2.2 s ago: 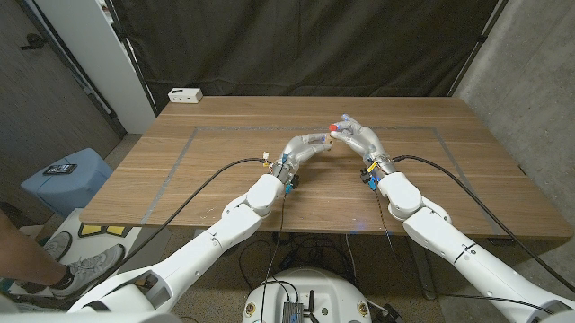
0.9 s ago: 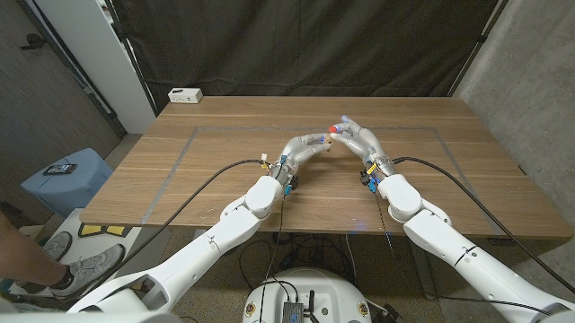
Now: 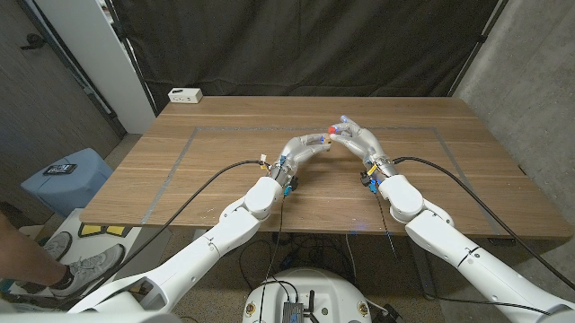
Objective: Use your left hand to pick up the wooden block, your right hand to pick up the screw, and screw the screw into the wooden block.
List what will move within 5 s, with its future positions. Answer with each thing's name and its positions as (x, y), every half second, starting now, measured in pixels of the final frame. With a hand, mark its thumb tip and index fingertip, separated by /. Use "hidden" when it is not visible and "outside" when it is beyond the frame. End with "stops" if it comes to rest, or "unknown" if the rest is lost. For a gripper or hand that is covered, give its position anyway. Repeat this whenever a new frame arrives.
right robot hand: (331, 136)/(336, 130) (330, 137)/(334, 129) (330, 137)/(332, 128) (329, 137)/(331, 128) (328, 137)/(330, 127) (328, 137)/(329, 126) (328, 136)/(328, 124) (328, 135)/(328, 123) stops

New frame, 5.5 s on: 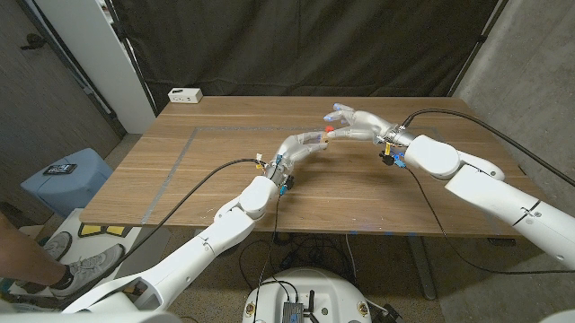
right robot hand: (328, 135)/(325, 118) (329, 133)/(325, 116) (330, 130)/(326, 114) (333, 129)/(327, 114) (337, 127)/(329, 113) (339, 128)/(332, 114) stops

